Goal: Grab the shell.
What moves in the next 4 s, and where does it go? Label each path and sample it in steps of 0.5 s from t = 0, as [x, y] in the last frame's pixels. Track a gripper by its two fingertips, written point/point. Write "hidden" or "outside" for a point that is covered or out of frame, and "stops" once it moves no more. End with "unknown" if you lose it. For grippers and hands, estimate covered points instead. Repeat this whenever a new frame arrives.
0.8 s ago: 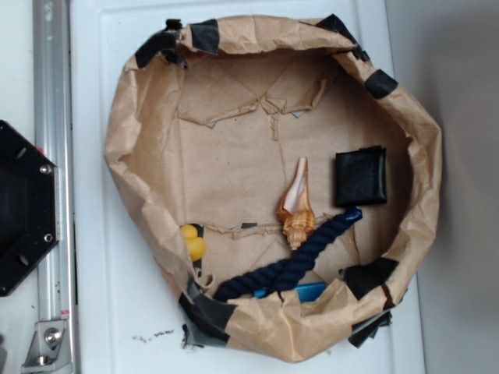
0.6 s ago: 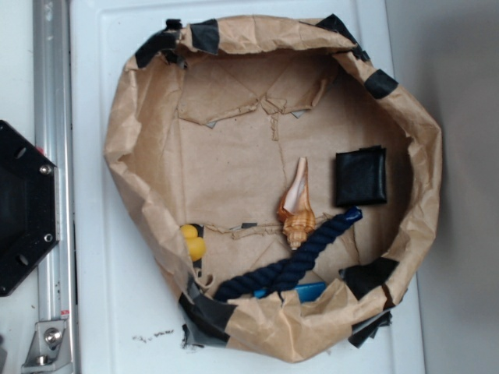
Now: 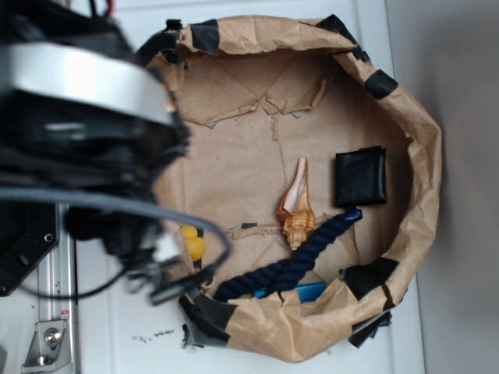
orange conch shell: [297, 209] [297, 209] hidden [301, 181] hidden hidden hidden hidden hidden
dark blue rope: [290, 263] [290, 263] [290, 263] [276, 264] [278, 265] stops
robot gripper: [152, 132]/[117, 206] [246, 141]/[208, 209] [268, 144]/[253, 222] [289, 151]/[280, 221] [293, 133]/[283, 197] [296, 115]/[286, 172] [299, 97]/[288, 148] [297, 100]/[286, 143] [285, 103]/[272, 141]

